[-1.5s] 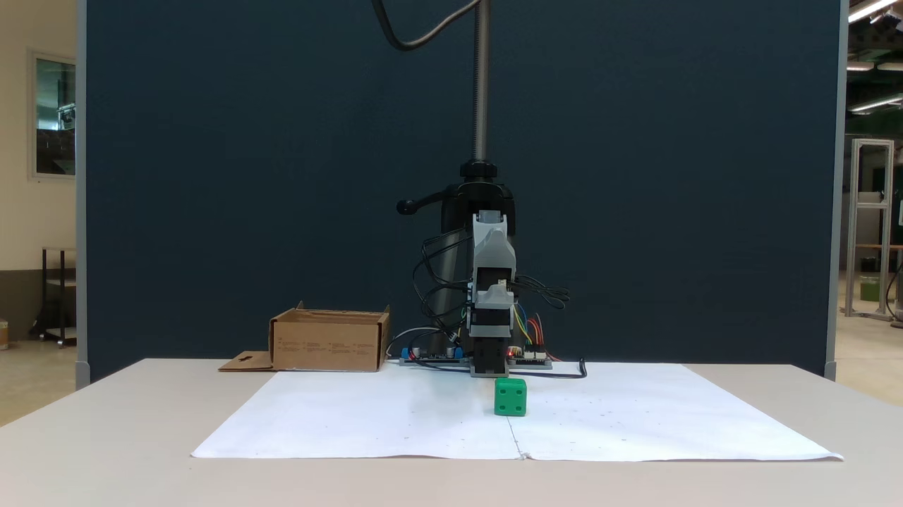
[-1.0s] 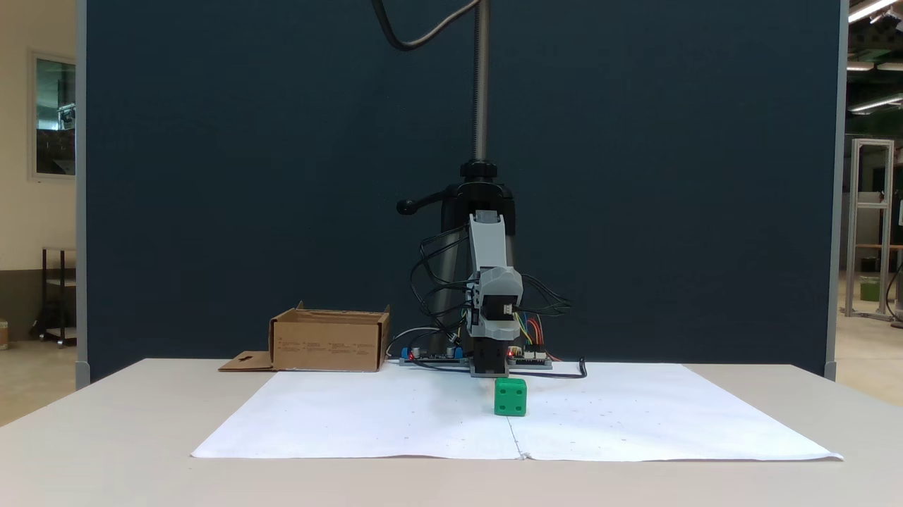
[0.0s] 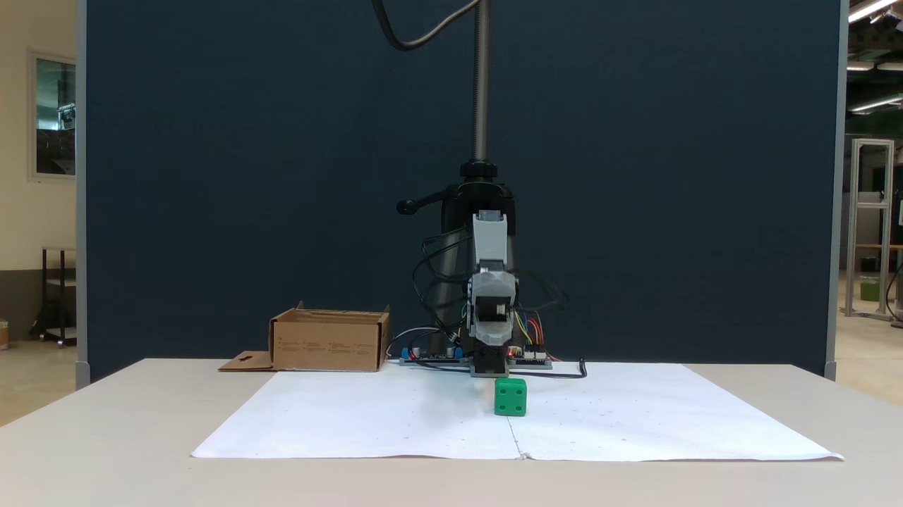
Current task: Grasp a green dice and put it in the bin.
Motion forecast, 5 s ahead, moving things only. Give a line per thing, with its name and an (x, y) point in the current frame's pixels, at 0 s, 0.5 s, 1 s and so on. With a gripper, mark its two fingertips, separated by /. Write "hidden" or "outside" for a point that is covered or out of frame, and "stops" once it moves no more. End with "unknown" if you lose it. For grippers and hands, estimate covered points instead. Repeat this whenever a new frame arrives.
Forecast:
gripper: (496, 206)/(497, 250) (499, 176)/(499, 226) (526, 231)/(517, 271) (538, 282)/(522, 310) (540, 323)/(522, 343) (545, 350)/(524, 366) (551, 378)/(528, 390) (552, 403)/(529, 411) (550, 412)/(527, 419) (545, 415)/(525, 421) (539, 417)/(524, 422)

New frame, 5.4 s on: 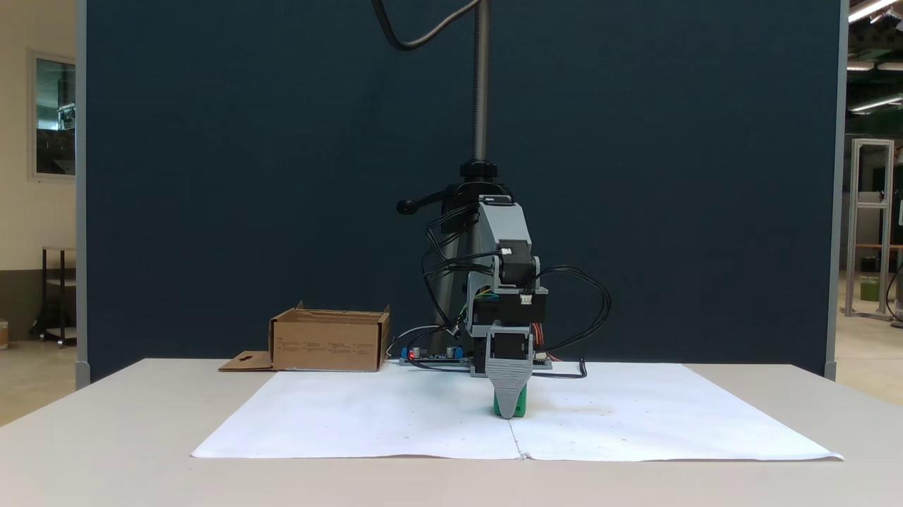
green dice: (511, 397) (447, 346) (371, 302) (317, 284) (320, 287) hidden hidden hidden hidden hidden hidden
gripper: (536, 417)/(525, 422) (472, 313)/(468, 330) (313, 214)/(316, 238) (262, 214)/(268, 233) (289, 253)/(294, 268) (281, 262)/(293, 287) (268, 177)/(277, 212) (320, 151)/(325, 201) (475, 164)/(469, 217) (506, 175)/(504, 224) (510, 245)/(513, 292)

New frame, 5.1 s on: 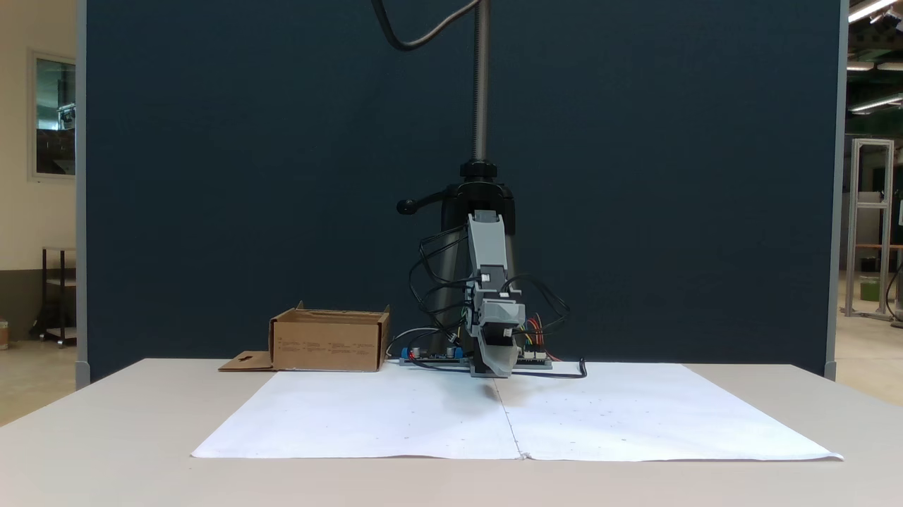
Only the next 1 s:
gripper: (509, 246)/(513, 292) (498, 217)/(502, 258) (496, 193)/(500, 225)

